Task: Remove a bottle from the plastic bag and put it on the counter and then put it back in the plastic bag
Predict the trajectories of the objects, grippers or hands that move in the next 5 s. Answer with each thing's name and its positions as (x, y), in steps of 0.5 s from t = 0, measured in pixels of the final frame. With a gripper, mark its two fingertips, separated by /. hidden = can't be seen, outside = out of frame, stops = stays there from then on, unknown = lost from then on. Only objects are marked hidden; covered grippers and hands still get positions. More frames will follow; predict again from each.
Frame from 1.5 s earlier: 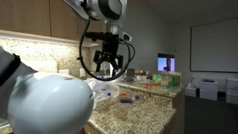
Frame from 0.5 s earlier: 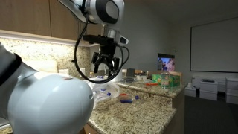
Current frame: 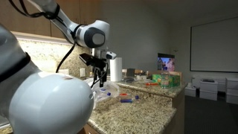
gripper: (101, 87)/(96, 81) (98, 90)/(95, 85) (96, 94)/(96, 86) (98, 103)/(102, 95) (102, 97)/(108, 90) (103, 92)/(110, 85) stops

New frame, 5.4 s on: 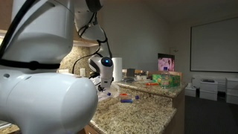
gripper: (102, 90)/(110, 84) (102, 90)/(110, 84) (105, 93)/(113, 87) (102, 90)/(108, 85) (103, 94)/(109, 89) (106, 94)/(112, 89) (103, 94)/(109, 90) (106, 97)/(112, 93) (106, 96)/(112, 91) (107, 95)/(111, 92) (108, 95)/(110, 93)

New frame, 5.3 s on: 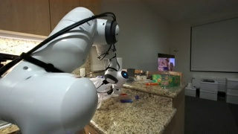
clear water bottle with blue cap: (103, 92) (107, 90) (113, 95) (118, 100) (123, 105) (122, 106) (121, 106) stops
gripper: (108, 94)/(111, 93) (112, 91)/(114, 90) (122, 85)/(123, 84) (133, 92)/(135, 91) (130, 106)/(134, 105) (130, 107)/(134, 106) (128, 106)/(132, 105) (125, 111)/(129, 109) (123, 113)/(131, 110) (131, 101)/(139, 96) (126, 76)/(130, 73)

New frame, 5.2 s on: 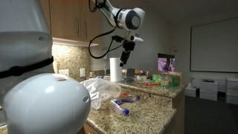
gripper: (122, 67)/(125, 65) (116, 57)/(116, 57) (119, 54)/(117, 55) (119, 54)/(117, 55) (123, 60)/(123, 61) (129, 73)/(133, 73) (123, 79)/(131, 78) (127, 80)/(135, 77) (127, 94)/(138, 91) (122, 106)/(134, 104) (117, 110)/(129, 110)

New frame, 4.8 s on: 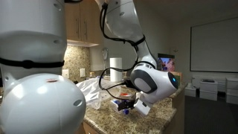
clear water bottle with blue cap: (119, 107) (119, 107) (119, 107) (119, 107) (120, 106) (121, 104) (115, 98) (108, 94) (102, 95) (99, 97) (98, 96)
gripper: (119, 109)/(130, 108) (118, 111)/(129, 111) (121, 111)/(131, 111) (121, 112)/(129, 112) (124, 113)/(128, 113) (126, 110)/(130, 110) (119, 105)/(122, 104) (114, 97)/(116, 96) (107, 100)/(110, 99) (105, 101)/(108, 99) (102, 100)/(105, 99)

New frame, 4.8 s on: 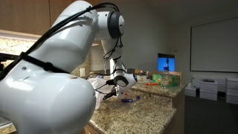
clear water bottle with blue cap: (98, 96) (98, 97) (97, 95) (95, 92) (94, 90) (94, 90) (93, 91) (94, 92) (95, 92) (97, 93) (101, 95)
white plastic bag: (97, 92) (97, 92) (97, 91) (97, 90) (97, 90) (97, 90) (97, 90) (97, 89) (99, 89) (101, 88) (103, 91)
gripper: (103, 100)/(105, 99) (103, 100)/(105, 99) (105, 100)/(106, 99) (105, 100)/(107, 98) (98, 89)/(99, 87) (99, 90)/(100, 88) (98, 91)/(99, 89) (98, 90)/(100, 88) (101, 87)/(104, 82) (104, 84)/(107, 79) (109, 84)/(111, 79)

